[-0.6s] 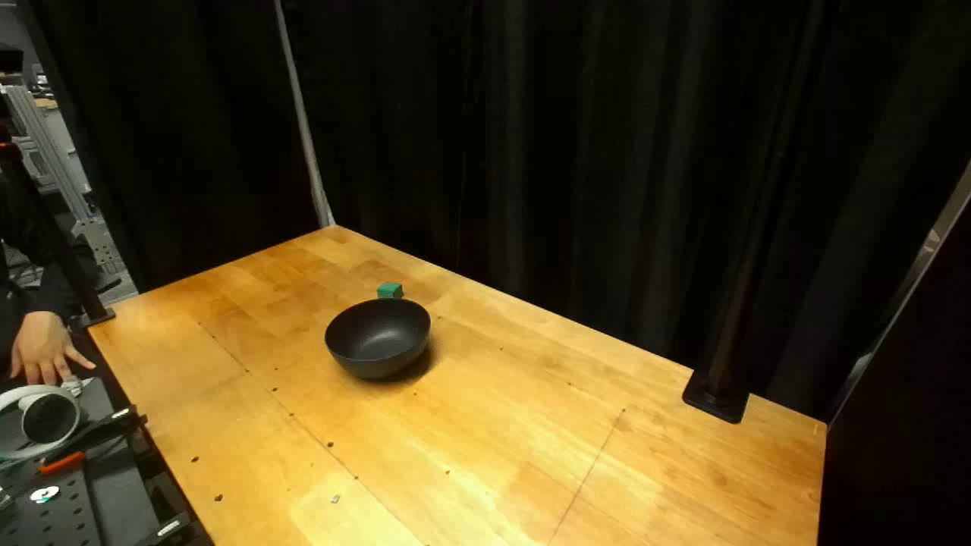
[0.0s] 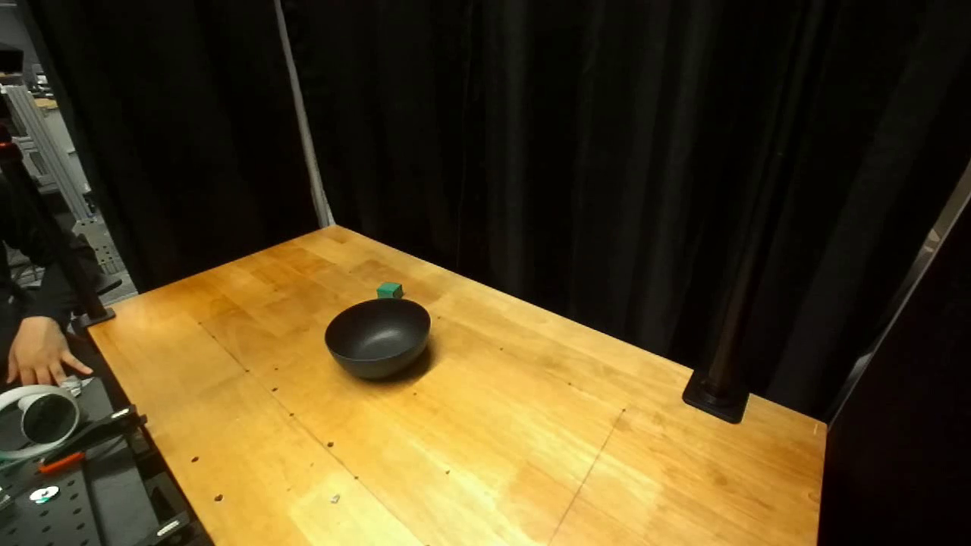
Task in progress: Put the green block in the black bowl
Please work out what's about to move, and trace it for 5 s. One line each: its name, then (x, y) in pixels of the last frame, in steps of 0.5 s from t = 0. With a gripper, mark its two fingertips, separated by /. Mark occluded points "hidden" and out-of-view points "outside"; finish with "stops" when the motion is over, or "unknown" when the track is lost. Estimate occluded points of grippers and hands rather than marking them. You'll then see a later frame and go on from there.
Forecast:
green block: (390, 293) (390, 293) (390, 293) (390, 293) (390, 293) (390, 293) (390, 293) (395, 294) (402, 295) (408, 296) (410, 297)
robot gripper: outside outside outside (331, 279)/(290, 257) (368, 281)/(336, 266) (404, 283)/(380, 275) (404, 292)/(385, 282) (405, 295)/(388, 284) (408, 296)/(389, 286) (410, 298)/(390, 287) (414, 299)/(398, 296)

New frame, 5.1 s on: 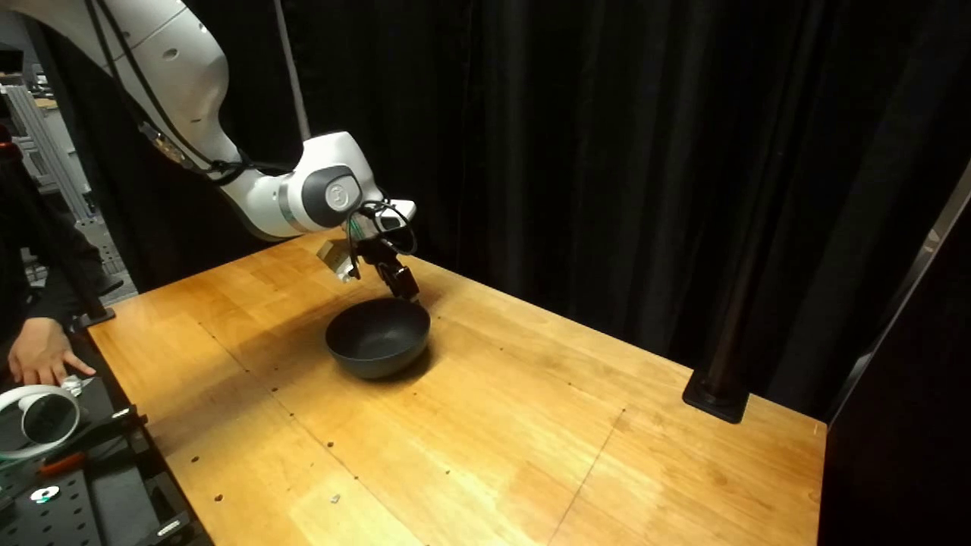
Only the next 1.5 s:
green block: (410, 297) (410, 297) (405, 276) (402, 261)
robot gripper: (414, 299)/(401, 299) (414, 299)/(405, 296) (411, 278)/(401, 273) (408, 262)/(398, 256)

